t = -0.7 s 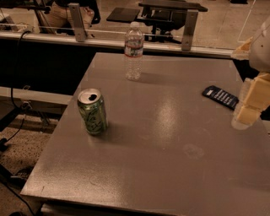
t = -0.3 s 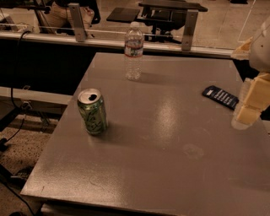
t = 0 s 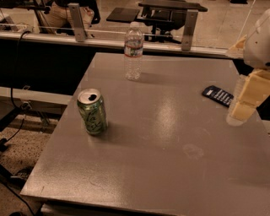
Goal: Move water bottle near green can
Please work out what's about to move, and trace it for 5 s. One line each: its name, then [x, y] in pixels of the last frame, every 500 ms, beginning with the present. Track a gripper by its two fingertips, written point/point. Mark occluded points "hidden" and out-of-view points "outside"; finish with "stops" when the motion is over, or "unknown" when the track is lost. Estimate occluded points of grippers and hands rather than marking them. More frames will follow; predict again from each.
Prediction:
clear plastic water bottle: [134, 52] [134, 52] [134, 52] [134, 52] [134, 52] [134, 52] [134, 52] [133, 53] [131, 53] [130, 54] [130, 59]
robot gripper with yellow fingers: [233, 123]/[227, 54] [207, 111]/[208, 49] [180, 97]/[187, 44] [163, 82]/[173, 38] [149, 71]/[161, 34] [139, 63]/[151, 33] [133, 60]/[144, 33] [129, 57]/[138, 35] [126, 57]/[133, 40] [125, 56]/[130, 44] [126, 63]/[131, 50]

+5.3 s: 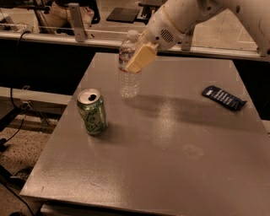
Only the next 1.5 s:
clear plastic water bottle: [130, 66] [126, 78] [122, 86] [120, 90]
robot gripper with yellow fingers: [127, 70]/[132, 56] [125, 84]/[129, 68] [122, 93]/[127, 76] [121, 97]/[126, 80]

